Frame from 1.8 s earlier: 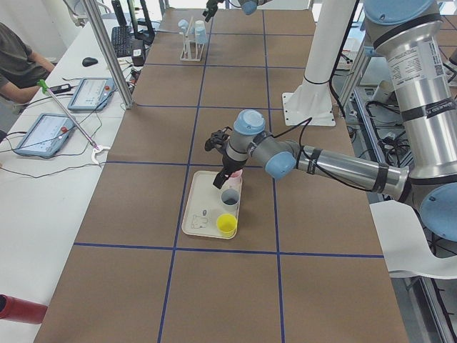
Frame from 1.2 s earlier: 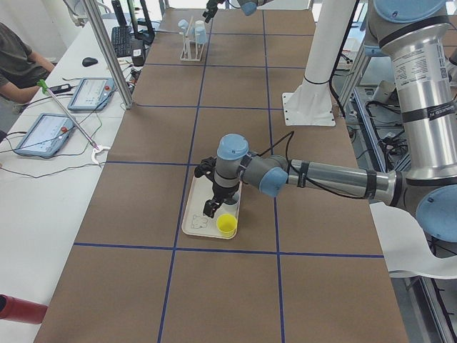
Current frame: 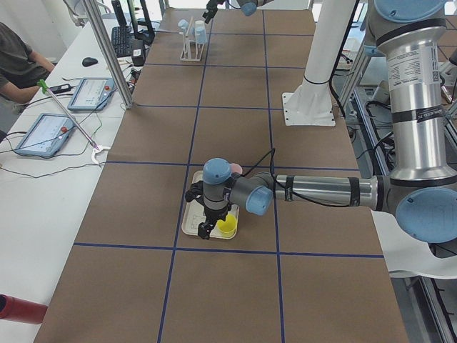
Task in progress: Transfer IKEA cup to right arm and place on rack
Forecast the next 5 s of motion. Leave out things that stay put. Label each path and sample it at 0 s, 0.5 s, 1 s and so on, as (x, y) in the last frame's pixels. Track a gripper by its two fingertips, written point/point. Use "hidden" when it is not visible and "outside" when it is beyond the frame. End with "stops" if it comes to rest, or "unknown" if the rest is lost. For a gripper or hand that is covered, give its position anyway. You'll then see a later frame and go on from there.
yellow cup: (226, 225) (226, 225) (226, 225) (226, 225) (226, 225) (226, 225) (226, 225) (226, 221) (207, 211) (178, 191) (156, 140)
robot's left gripper: (207, 237)/(223, 221) (209, 239)/(224, 222) (212, 239)/(227, 222) (211, 239)/(226, 223) (213, 239)/(227, 223) (216, 237)/(225, 227) (217, 235)/(225, 227) (220, 228)/(221, 228) (208, 217)/(208, 217) (169, 193)/(169, 193) (154, 144)/(155, 143)

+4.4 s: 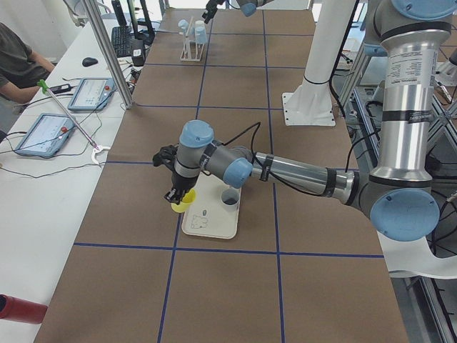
yellow cup: (183, 200) (160, 150) (163, 117) (171, 89) (180, 62) (189, 50) (201, 44) (204, 41) (205, 39) (206, 37) (207, 35)
robot's left gripper: (175, 201)/(176, 200) (154, 152)/(154, 152) (166, 117)/(166, 117) (178, 90)/(177, 90) (186, 71)/(185, 71) (197, 56)/(196, 56) (207, 51)/(207, 51) (212, 46)/(212, 46) (212, 43)/(212, 43) (212, 43)/(212, 42) (215, 40)/(215, 40)
robot's right gripper: (204, 19)/(206, 24) (203, 19)/(206, 24) (203, 19)/(206, 24) (201, 15)/(205, 23) (196, 12)/(201, 23) (198, 15)/(202, 30) (202, 22)/(205, 38) stops

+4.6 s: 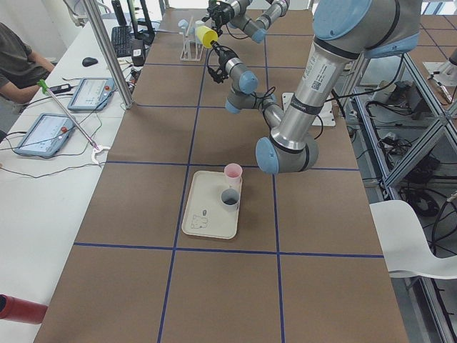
yellow cup: (206, 36) (208, 35) (209, 33) (209, 32) (210, 32) (207, 31) (202, 29) (197, 28) (191, 25) (185, 21) (181, 19)
robot's left gripper: (212, 43)/(212, 42) (215, 40)/(215, 40) (215, 39)/(215, 39) (214, 38)/(214, 37) (215, 38)/(215, 38) (216, 37)/(215, 36) (220, 43)/(212, 32) (218, 47)/(210, 34) (208, 53)/(202, 36) (201, 52)/(197, 32) (198, 66)/(197, 44)
robot's right gripper: (203, 22)/(206, 39) (203, 22)/(206, 39) (203, 22)/(206, 39) (203, 22)/(206, 39) (202, 23)/(205, 38) (201, 24)/(204, 37) (199, 22)/(201, 35) (190, 20)/(192, 30) (179, 18)/(182, 24) (176, 16)/(180, 15) (179, 10)/(183, 4)

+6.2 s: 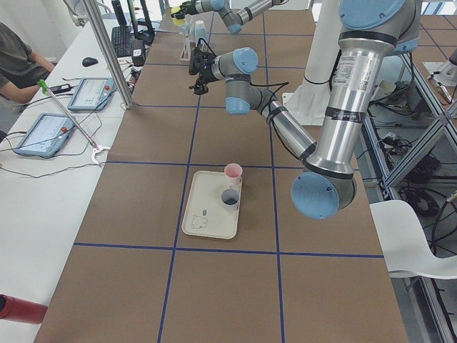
yellow cup: (178, 16) (177, 18) (178, 20) (180, 22) (183, 25) (183, 28) (183, 32) stops
robot's left gripper: (190, 87)/(193, 66) (191, 89)/(194, 67) (191, 89)/(194, 68) (191, 89)/(194, 68) (191, 89)/(194, 68) (191, 89)/(194, 67) (191, 87)/(194, 66) (192, 87)/(195, 66) (192, 97)/(197, 76) (203, 144)/(212, 125) (226, 179)/(235, 161)
robot's right gripper: (172, 16)/(176, 10) (171, 19)/(175, 13) (174, 21)/(177, 15) (177, 24)/(180, 17) (178, 26)/(181, 19) (178, 27)/(181, 20) (180, 28)/(183, 19) (176, 16)/(179, 7) (183, 0)/outside (196, 2)/outside (200, 11)/(201, 11)

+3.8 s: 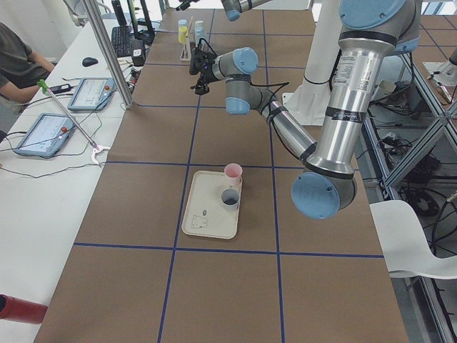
robot's left gripper: (192, 90)/(196, 68) (195, 125)/(204, 106) (220, 170)/(229, 151) (230, 192)/(240, 174) (221, 205)/(232, 188) (215, 209)/(226, 192) (219, 212)/(231, 195) (221, 214)/(232, 197) (223, 212)/(231, 200) (223, 210)/(231, 200) (224, 209)/(230, 201)
robot's right gripper: (178, 5)/outside outside (199, 6)/(199, 5) (201, 16)/(203, 19) (200, 18)/(203, 23) stops

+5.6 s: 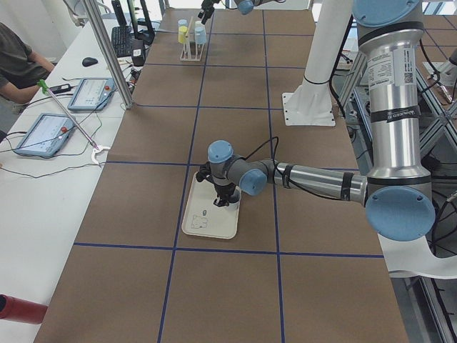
grey cup: (231, 199) (211, 202) (184, 183) (162, 142) (163, 105) (171, 68) (180, 58) (189, 48) (197, 38) (200, 37) (204, 36)
robot's left gripper: (227, 204)/(227, 204) (205, 206)/(206, 206) (175, 194)/(175, 194) (160, 152)/(161, 152) (170, 109)/(170, 109) (180, 75)/(179, 75) (185, 58)/(184, 57) (193, 53)/(193, 53) (203, 45)/(203, 45) (208, 41)/(208, 41) (210, 41)/(209, 41)
robot's right gripper: (200, 19)/(203, 25) (200, 18)/(203, 24) (200, 17)/(203, 24) (200, 17)/(203, 24) (198, 15)/(202, 23) (197, 16)/(202, 27) (197, 14)/(201, 28) (199, 13)/(202, 29) (202, 18)/(205, 35) (204, 21)/(208, 37) (205, 21)/(209, 37)

